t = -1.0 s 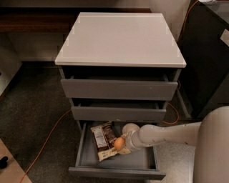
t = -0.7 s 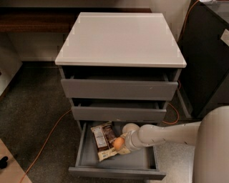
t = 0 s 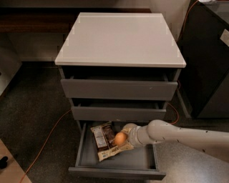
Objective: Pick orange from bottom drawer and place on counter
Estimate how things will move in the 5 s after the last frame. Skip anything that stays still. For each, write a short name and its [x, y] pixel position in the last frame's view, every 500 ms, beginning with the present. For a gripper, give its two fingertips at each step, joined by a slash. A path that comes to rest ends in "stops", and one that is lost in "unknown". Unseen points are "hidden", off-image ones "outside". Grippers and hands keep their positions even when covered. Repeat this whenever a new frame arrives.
orange: [121, 139] [124, 131] [125, 123] [126, 116] [127, 114] [126, 108] [126, 100] [124, 91] [123, 83] [121, 69] [121, 58]
robot gripper: [120, 132]/[119, 148] [123, 123]/[121, 140] [124, 115]/[123, 132] [125, 107]/[125, 125] [125, 105]/[126, 124] [124, 99]/[125, 118] [122, 90]/[125, 110] [120, 81]/[124, 101] [118, 73]/[123, 94] [117, 59]/[121, 80] [117, 48]/[121, 69]

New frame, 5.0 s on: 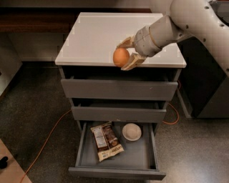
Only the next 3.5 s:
orange: [121, 58] [122, 56] [122, 50] [122, 45] [121, 45] [118, 47] [116, 48] [115, 48]
robot gripper: [117, 48]/[121, 69] [117, 46]/[122, 67] [118, 41]/[123, 62] [118, 36]/[123, 55] [117, 37]/[122, 55] [114, 39]/[120, 56] [113, 40]/[118, 58] [112, 41]/[117, 58]

